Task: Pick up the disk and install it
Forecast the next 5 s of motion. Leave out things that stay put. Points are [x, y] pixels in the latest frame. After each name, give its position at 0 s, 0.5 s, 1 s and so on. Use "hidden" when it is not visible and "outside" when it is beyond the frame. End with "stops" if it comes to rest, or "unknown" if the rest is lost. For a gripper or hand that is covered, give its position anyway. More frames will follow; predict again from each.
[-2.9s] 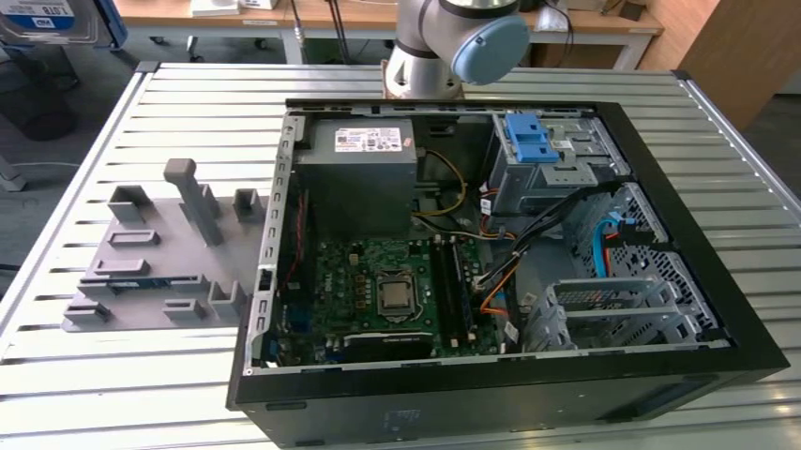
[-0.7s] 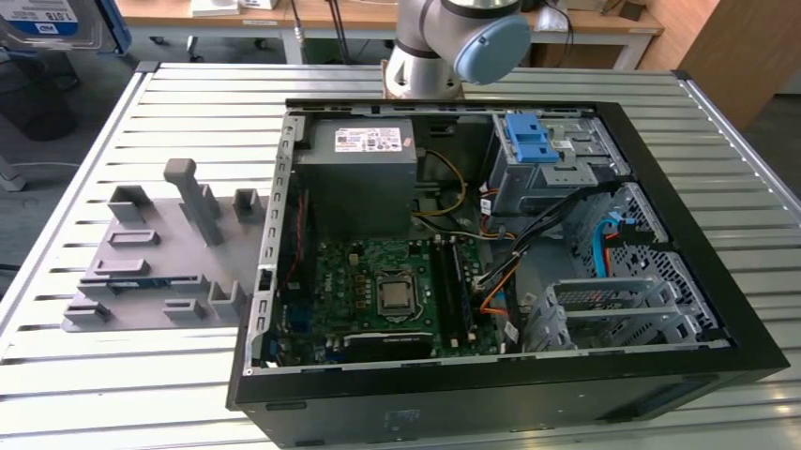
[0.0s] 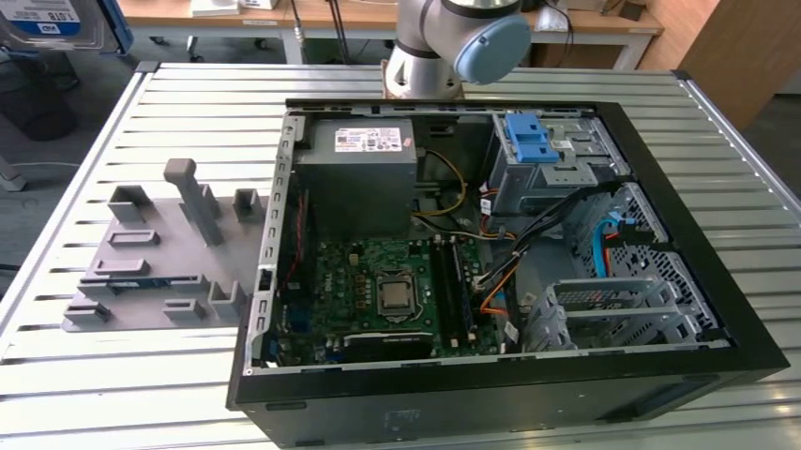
hard disk in blue caddy: [60, 22] [61, 22] [63, 22] [66, 22] [68, 22] [68, 22] [66, 25] [65, 27] [64, 29] [71, 31] [77, 33]

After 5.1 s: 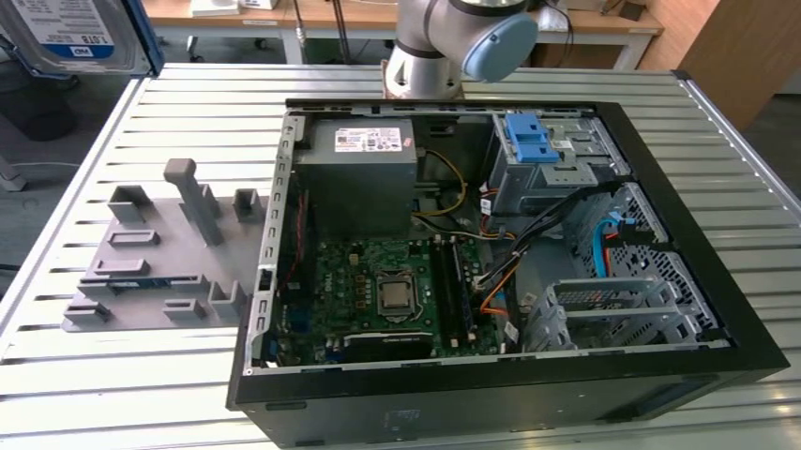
hard disk in blue caddy: [79, 34] [89, 35] [100, 36] [111, 37] [121, 39] [139, 40] [154, 40] [171, 40] [186, 40] [199, 40] [211, 40]

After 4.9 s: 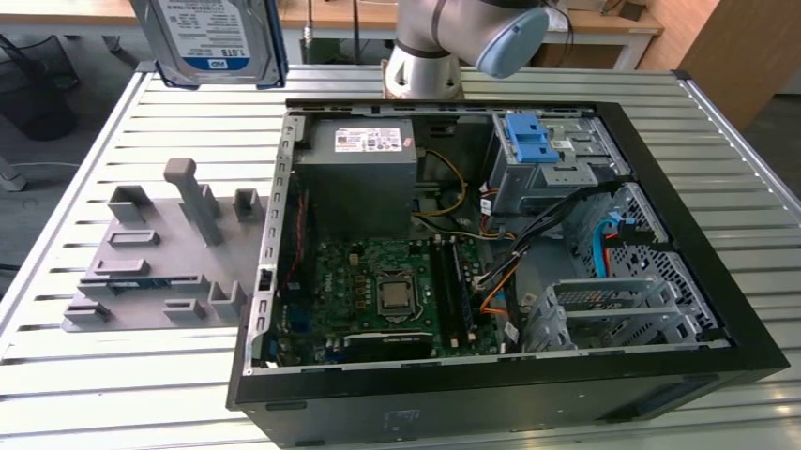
hard disk in blue caddy: [209, 40] [222, 40] [233, 40] [242, 40] [250, 40] [258, 40] [267, 40] [276, 40] [286, 40] [296, 40] [304, 40]

